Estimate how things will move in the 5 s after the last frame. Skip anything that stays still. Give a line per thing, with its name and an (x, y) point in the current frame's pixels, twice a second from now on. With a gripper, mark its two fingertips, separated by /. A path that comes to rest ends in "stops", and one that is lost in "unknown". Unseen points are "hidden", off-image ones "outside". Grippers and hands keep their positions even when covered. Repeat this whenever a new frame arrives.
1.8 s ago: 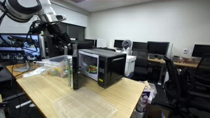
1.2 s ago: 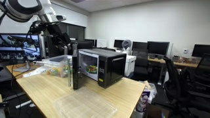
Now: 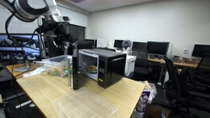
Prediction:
black robot gripper: (63, 51)/(75, 48) (64, 51)/(76, 48) (65, 51)/(77, 49) (66, 52)/(78, 50) (67, 53)/(79, 51) (68, 54)/(80, 52) (69, 54)/(81, 52) (70, 55)/(82, 53) (70, 55)/(81, 53) (69, 56)/(81, 54) (70, 58)/(80, 56)

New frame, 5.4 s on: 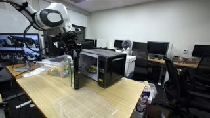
black microwave door: (76, 68) (74, 68) (72, 68) (68, 69) (65, 69) stops
black robot gripper: (73, 59)/(79, 58) (71, 58)/(76, 57) (69, 58)/(73, 57) (65, 58)/(71, 57) (60, 59)/(68, 57) (58, 59)/(69, 56) (58, 56)/(69, 53) (61, 53)/(71, 50) (63, 52)/(73, 49) (66, 52)/(75, 49) (69, 52)/(77, 50)

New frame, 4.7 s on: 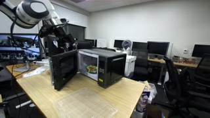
black robot gripper: (67, 51)/(76, 49) (71, 52)/(78, 50) (73, 55)/(80, 53) (75, 58)/(83, 57) (78, 61)/(85, 61) (79, 64)/(86, 64) (79, 66)/(86, 65) (79, 67)/(86, 67) (79, 66)/(86, 65) (78, 64)/(85, 63) (78, 62)/(85, 61)

